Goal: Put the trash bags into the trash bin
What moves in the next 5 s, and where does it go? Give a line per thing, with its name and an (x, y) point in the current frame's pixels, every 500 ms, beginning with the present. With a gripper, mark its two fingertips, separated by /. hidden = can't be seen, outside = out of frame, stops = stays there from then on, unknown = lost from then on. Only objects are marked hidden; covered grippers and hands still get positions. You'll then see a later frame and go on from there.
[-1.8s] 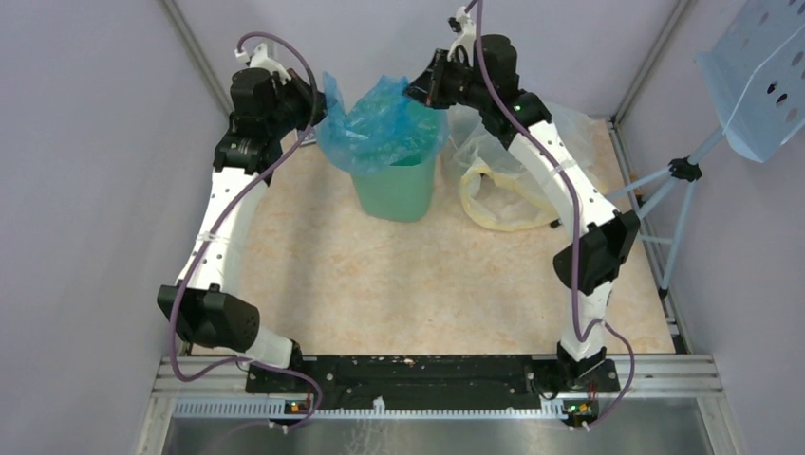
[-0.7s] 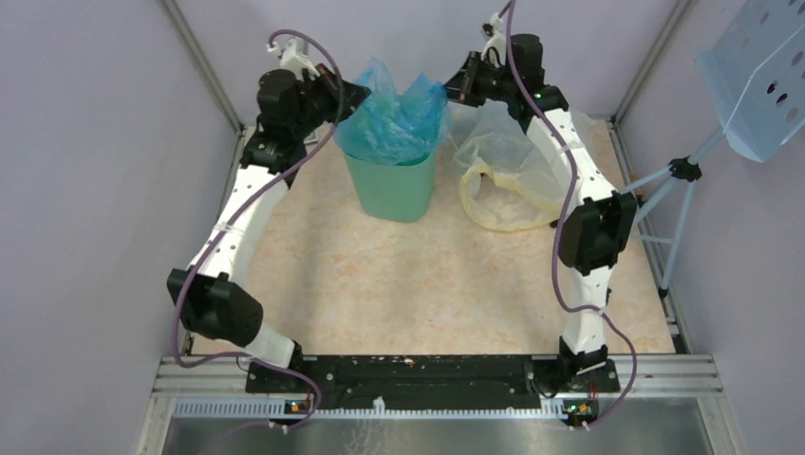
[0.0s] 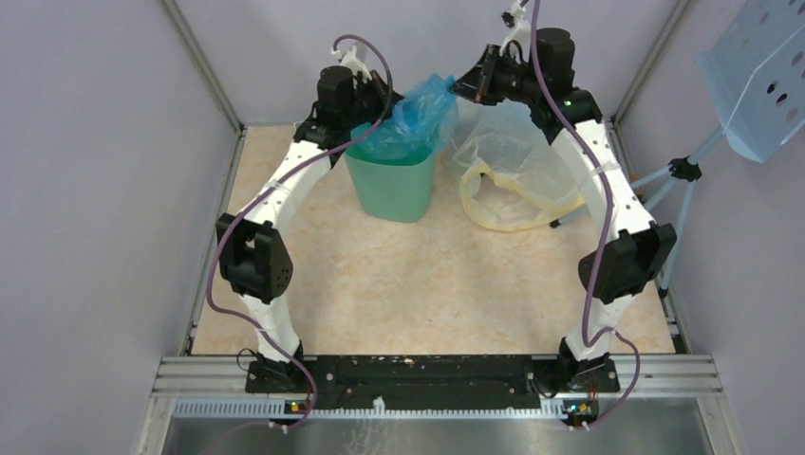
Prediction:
blue trash bag: (411, 122) (401, 138) (396, 142) (379, 133) (384, 125) (389, 124) (391, 136) (384, 145) stops
robot's left gripper: (410, 102)/(410, 102) (405, 132)/(405, 132) (395, 125)/(395, 125) (356, 93)/(356, 93) (333, 98)/(333, 98) (341, 82)/(341, 82) (330, 111)/(330, 111) (306, 145)/(306, 145) (313, 165)/(313, 165) (324, 167)/(324, 167) (324, 146)/(333, 140)
robot's right gripper: (447, 89)/(448, 89) (413, 123)/(413, 123) (409, 143)/(409, 143) (397, 143)/(397, 143) (436, 105)/(436, 105) (447, 94)/(447, 95) (452, 135)/(452, 135) (450, 143)/(450, 143) (442, 150)/(443, 150) (439, 145)/(440, 145) (427, 118)/(438, 119)

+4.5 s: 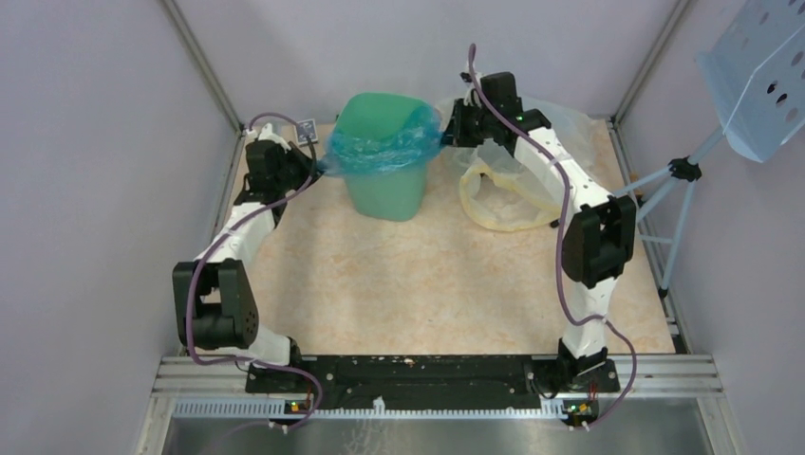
blue trash bag: (385, 148) (385, 145) (387, 148) (400, 175) (414, 207) (423, 220) (430, 231) (430, 230) (430, 230) (429, 235) (427, 241)
green trash bin: (384, 156) (384, 156) (386, 157) (396, 178) (408, 203) (419, 218) (429, 230) (429, 230) (429, 230) (428, 235) (426, 242)
robot's left gripper: (325, 166)/(325, 166) (325, 147)/(334, 140) (335, 151)/(342, 144) (338, 164)/(346, 156) (331, 207)/(345, 196) (319, 233)/(341, 221) (317, 249)/(342, 239) (318, 195)/(340, 201) (398, 188)/(421, 206) (442, 197)/(465, 221) (436, 206)/(456, 226)
robot's right gripper: (439, 143)/(440, 143) (426, 120)/(438, 121) (421, 123)/(433, 124) (440, 135)/(440, 135) (449, 163)/(449, 163) (461, 185)/(461, 184) (454, 175)/(464, 171) (460, 169)/(482, 161) (485, 200)/(505, 195) (479, 212)/(492, 209) (480, 217)/(482, 217)

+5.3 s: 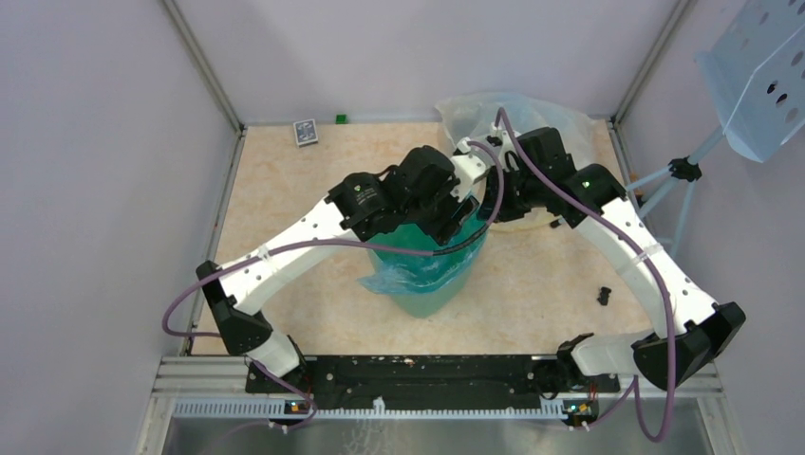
blue trash bag: (425, 245) (424, 243) (422, 237) (421, 235) (418, 234) (408, 238) (412, 234) (416, 230) (416, 228) (419, 224) (421, 220)
robot's left gripper: (439, 211)/(458, 231) (440, 221)/(469, 243) (439, 224)/(466, 241) (443, 226)/(446, 228) (377, 199)/(377, 199) (339, 187)/(339, 187) (363, 182)/(363, 182) (380, 172)/(381, 172) stops
robot's right gripper: (479, 215)/(480, 215) (480, 215)/(480, 215) (479, 214)/(480, 214) (478, 214)/(479, 214) (479, 214)/(479, 214) (478, 214)/(479, 214) (477, 215)/(478, 214) (460, 195)/(481, 185) (424, 174)/(438, 161) (427, 181)/(427, 181) (448, 153)/(448, 153)

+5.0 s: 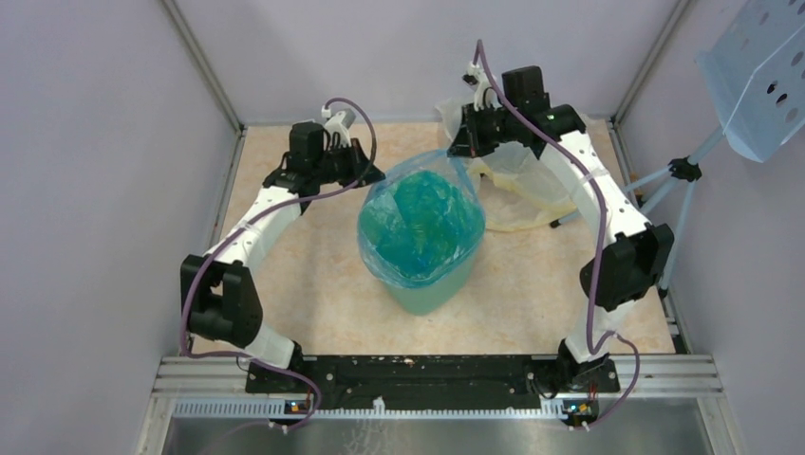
robot's left gripper: (384, 175)/(384, 175) (383, 199)/(383, 199) (330, 179)/(358, 173) (334, 232)/(354, 223) (352, 246)/(363, 236) (356, 254)/(364, 247) stops
robot's right gripper: (448, 154)/(448, 154) (450, 181)/(451, 181) (479, 159)/(497, 159) (491, 206)/(501, 207) (482, 213)/(487, 214) (480, 212)/(480, 212) (486, 207)/(489, 207) (488, 213)/(488, 213) (480, 242)/(480, 242) (484, 243)/(490, 244) (482, 237)/(490, 237)

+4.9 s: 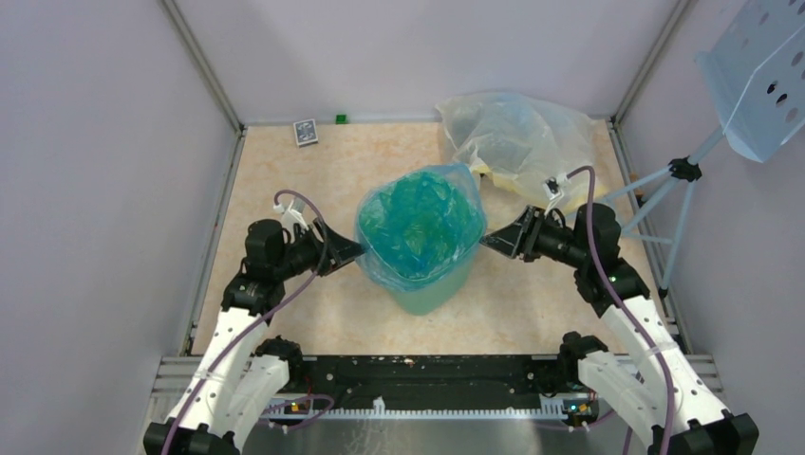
blue trash bag: (420, 227) (418, 225) (416, 224) (416, 224) (416, 224) (416, 225) (416, 226) (416, 226) (395, 215) (380, 205) (376, 201)
green trash bin: (421, 243) (418, 239) (416, 236) (416, 236) (416, 236) (416, 236) (416, 236) (416, 236) (395, 224) (380, 213) (376, 210)
robot's left gripper: (357, 254)/(366, 247) (361, 254)/(367, 249) (364, 258)/(369, 253) (364, 258)/(369, 253) (363, 258)/(369, 254) (367, 262)/(370, 260) (357, 270)/(371, 260) (327, 264)/(348, 248) (341, 279)/(361, 263) (324, 270)/(345, 250) (294, 256)/(317, 231)
robot's right gripper: (483, 238)/(490, 238) (479, 233)/(482, 234) (471, 246)/(473, 247) (475, 243)/(482, 241) (471, 239)/(474, 239) (467, 250)/(470, 251) (468, 256)/(474, 258) (475, 258)/(487, 255) (435, 298)/(449, 289) (387, 272)/(404, 257) (421, 199)/(446, 188)

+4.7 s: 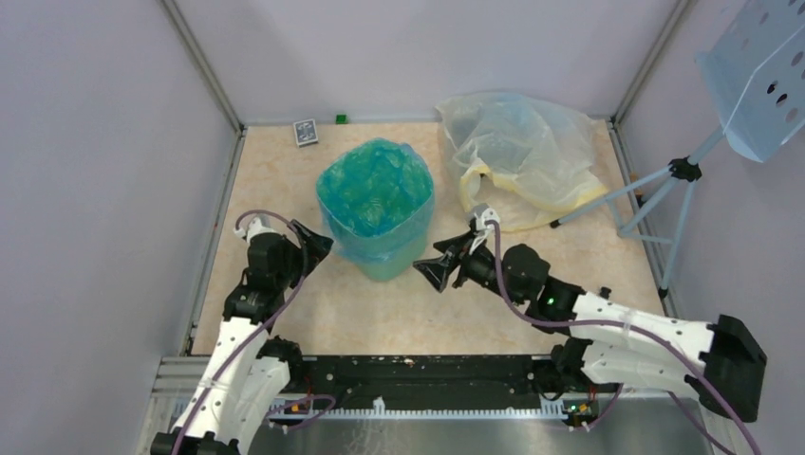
blue trash bag: (376, 201) (376, 201) (385, 205) (413, 221) (424, 227) stops
green trash bin: (376, 210) (376, 210) (385, 215) (412, 230) (423, 236) stops
robot's left gripper: (308, 263)/(329, 240) (280, 239)/(305, 215) (284, 212)/(314, 194) (316, 197)/(343, 189) (337, 196)/(360, 191) (328, 199)/(354, 190) (328, 212)/(354, 202) (332, 220)/(356, 210) (332, 223)/(357, 214) (333, 236)/(358, 226) (330, 241)/(356, 232)
robot's right gripper: (415, 259)/(433, 243) (406, 177)/(431, 169) (427, 186)/(428, 186) (460, 209)/(476, 204) (467, 192)/(468, 192) (420, 243)/(420, 243) (436, 269)/(436, 269) (437, 282)/(437, 282) (440, 292)/(441, 292) (439, 296)/(439, 296) (437, 279)/(437, 278)

